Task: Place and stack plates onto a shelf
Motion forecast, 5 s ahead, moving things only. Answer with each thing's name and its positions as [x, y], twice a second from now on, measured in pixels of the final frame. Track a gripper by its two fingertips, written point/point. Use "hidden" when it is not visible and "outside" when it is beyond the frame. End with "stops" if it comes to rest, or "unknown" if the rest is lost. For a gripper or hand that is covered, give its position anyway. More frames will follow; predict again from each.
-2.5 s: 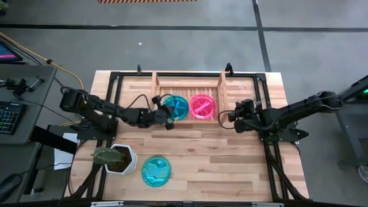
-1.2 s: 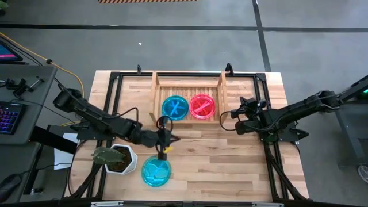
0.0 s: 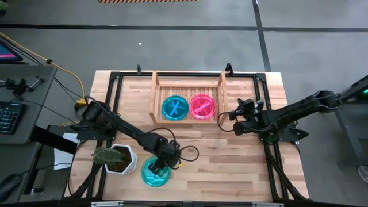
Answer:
teal translucent plate: [156, 171] [156, 171] [158, 171] [175, 148] [185, 102] [179, 93] [179, 99] [179, 100] [178, 101] [178, 103] [178, 105]
robot's left gripper: [172, 159]/[167, 165] [170, 162]/[165, 168] [168, 161]/[168, 161] [177, 136]/[177, 136] [181, 90]/[181, 90] [174, 82]/[174, 82] [176, 87]/[176, 87] [174, 88]/[174, 88] [173, 89]/[173, 89] [173, 89]/[173, 89] [175, 92]/[175, 92]

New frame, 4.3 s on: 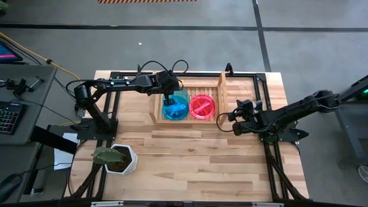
teal translucent plate: [178, 102] [178, 104] [178, 107] [178, 110] stops
robot's left gripper: [173, 89]/[173, 89] [173, 90]/[173, 90] [175, 94]/[175, 94] [178, 98]/[178, 98] [178, 99]/[178, 99] [178, 96]/[178, 100] [183, 89]/[184, 96] [188, 118]/[188, 118] [184, 140]/[184, 140] [170, 133]/[170, 133] [169, 118]/[169, 118]

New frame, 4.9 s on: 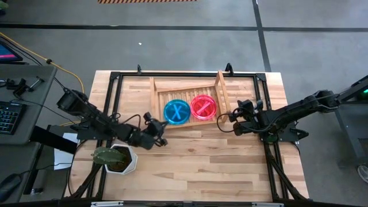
teal translucent plate: [177, 112] [181, 105] [184, 100] [186, 100] [188, 99] stops
blue plate: [177, 113] [180, 105] [184, 101] [186, 100] [188, 100] stops
pink plate: [204, 107] [207, 104] [211, 103] [213, 102] [215, 101] stops
wooden shelf: [189, 102] [194, 97] [198, 94] [201, 93] [203, 93] stops
robot's left gripper: [169, 122]/[169, 122] [170, 106]/[170, 106] [174, 104]/[174, 104] [177, 109]/[177, 109] [182, 114]/[182, 114] [183, 118]/[183, 118] [178, 117]/[178, 117] [161, 119]/[161, 119] [156, 126]/[156, 126] [151, 120]/[151, 120] [145, 120]/[145, 120]
robot's right gripper: [238, 101]/[238, 101] [238, 101]/[238, 101] [236, 105]/[236, 105] [232, 127]/[232, 127] [235, 113]/[235, 113] [237, 107]/[237, 107] [236, 108]/[236, 108] [234, 108]/[234, 108] stops

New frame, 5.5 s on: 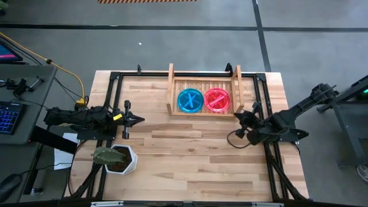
robot's right gripper: [234, 113]/[234, 113] [234, 123]/[234, 123] [229, 123]/[229, 123] [234, 120]/[234, 120] [232, 123]/[232, 123] [231, 118]/[231, 118] stops

